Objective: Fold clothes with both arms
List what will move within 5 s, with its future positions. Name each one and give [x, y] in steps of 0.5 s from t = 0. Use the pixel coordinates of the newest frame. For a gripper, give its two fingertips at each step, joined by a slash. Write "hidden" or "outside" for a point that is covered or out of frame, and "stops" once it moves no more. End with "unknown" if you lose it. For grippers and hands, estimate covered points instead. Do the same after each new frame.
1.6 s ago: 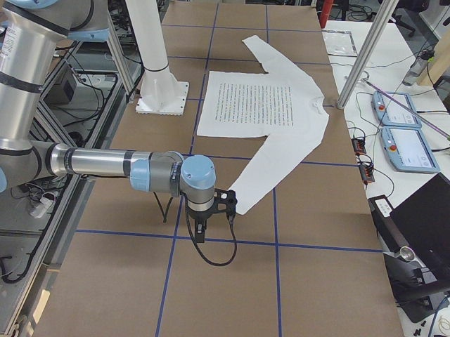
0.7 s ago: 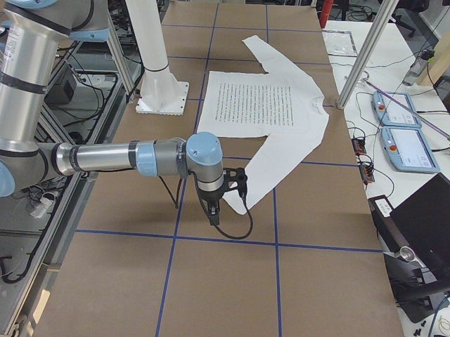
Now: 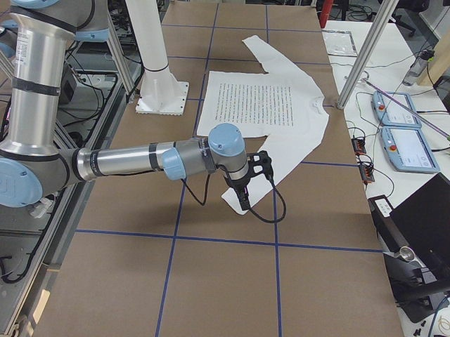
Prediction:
white long-sleeved shirt: [271, 114] [271, 114] [271, 114] [271, 114] [271, 114] [271, 114] [271, 114] [271, 113] [271, 111] [269, 105] [267, 100]
robot's right gripper: [241, 183]/[246, 206] [250, 185]/[252, 207] [247, 192]/[247, 209] [244, 199]/[243, 213] [243, 202]/[242, 215] [242, 204]/[241, 214] [241, 210]/[241, 211] [246, 199]/[246, 199] [270, 142]/[270, 142] [290, 84]/[290, 84] [296, 53]/[296, 53]

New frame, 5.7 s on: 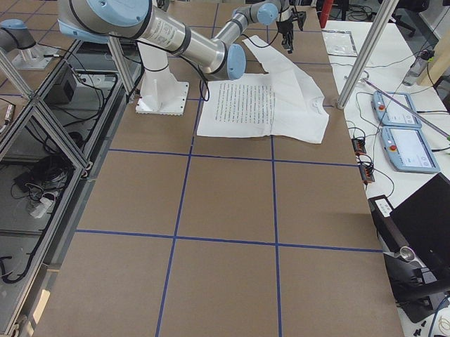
robot's left gripper: outside outside outside outside/[255, 3] [258, 16]/[251, 22] [252, 30]/[245, 36] [249, 36]/[241, 42] [247, 39]/[240, 44] [245, 41]/[242, 43] [245, 41]/[245, 41] [263, 32]/[263, 32]
robot's right gripper: [291, 52]/[290, 53] [294, 43]/[291, 52] [303, 46]/[300, 57] [304, 76]/[305, 89] [297, 118]/[304, 134] [282, 140]/[289, 159] [278, 143]/[285, 162] stops

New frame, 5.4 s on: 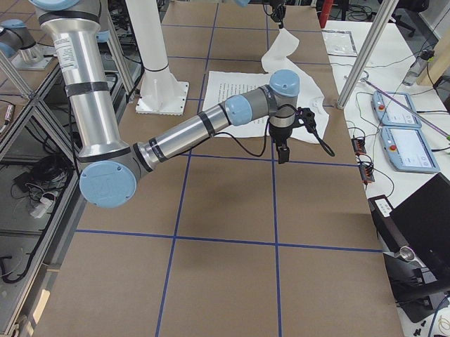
robot's left gripper: [280, 30]/[280, 30] [288, 41]/[288, 41] [281, 78]/[281, 78] [264, 100]/[260, 104] [263, 93]/[255, 99] [274, 69]/[265, 75] [283, 49]/[272, 55] [281, 42]/[269, 48] [278, 40]/[266, 45] stops
robot's right gripper: [276, 143]/[281, 162] [275, 146]/[280, 165] [275, 148]/[280, 167] [274, 148]/[279, 168] [274, 142]/[280, 161] [276, 124]/[281, 141] [275, 113]/[279, 126] [273, 105]/[274, 116] [277, 106]/[278, 114] [282, 109]/[282, 113] [279, 109]/[279, 114]

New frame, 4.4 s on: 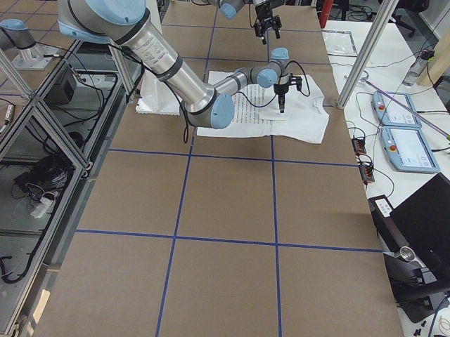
robot's left gripper: [278, 40]/[265, 45] [278, 40]/[265, 45] [278, 40]/[265, 45] [278, 40]/[265, 45] [278, 40]/[265, 46] [278, 41]/[265, 47] [276, 43]/[265, 48] [264, 43]/[256, 47] [237, 54]/[232, 59] [215, 65]/[214, 70] [208, 69]/[207, 74]
robot's right gripper: [282, 109]/[282, 113] [280, 109]/[280, 114] [278, 110]/[278, 114] [278, 112]/[278, 112] [279, 117]/[279, 117] [281, 131]/[281, 133] [283, 119]/[284, 129] [258, 104]/[257, 119] [222, 99]/[219, 114] [209, 103]/[205, 118] [208, 104]/[204, 118]

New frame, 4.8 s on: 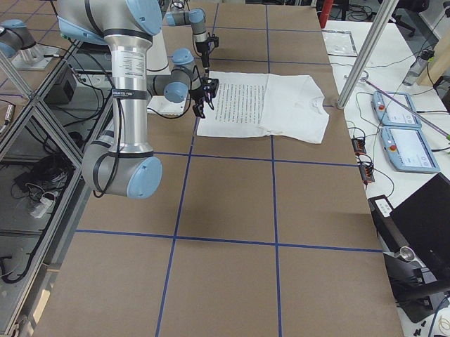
robot's left gripper: [209, 68]/[208, 73] [208, 70]/[207, 74] [210, 70]/[208, 74] [212, 70]/[210, 74] [212, 72]/[210, 76] [212, 74]/[211, 75] [213, 70]/[213, 70] [213, 62]/[213, 62] stops
robot's right gripper: [208, 103]/[204, 118] [208, 104]/[204, 118] [208, 104]/[204, 118] [208, 104]/[204, 118] [208, 104]/[204, 119] [208, 105]/[204, 119] [208, 107]/[204, 122] [207, 118]/[203, 133] [204, 126]/[202, 136] [202, 129]/[200, 138] [200, 129]/[198, 137]

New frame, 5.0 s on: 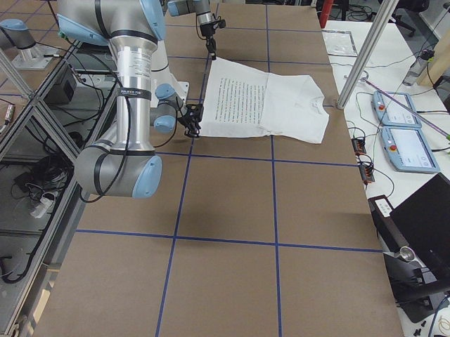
white long-sleeved shirt: [263, 103] [263, 103] [263, 103] [265, 103] [267, 104] [269, 106] [273, 108] [277, 110] stops
robot's left gripper: [215, 61]/[215, 61] [215, 61]/[215, 61] [215, 61]/[215, 61] [214, 57]/[214, 57] [213, 41]/[213, 41] [236, 45]/[236, 45] [265, 47]/[265, 47] [284, 57]/[284, 58] [292, 65]/[292, 66] [294, 68]/[294, 68] [288, 61]/[286, 67]
robot's right gripper: [200, 129]/[198, 137] [200, 130]/[198, 137] [200, 132]/[199, 133] [197, 117]/[197, 118] [197, 93]/[197, 94] [219, 87]/[219, 88] [256, 95]/[256, 95] [286, 106]/[286, 106] [298, 115]/[298, 115] [303, 121]/[303, 121] [303, 115]/[303, 123]

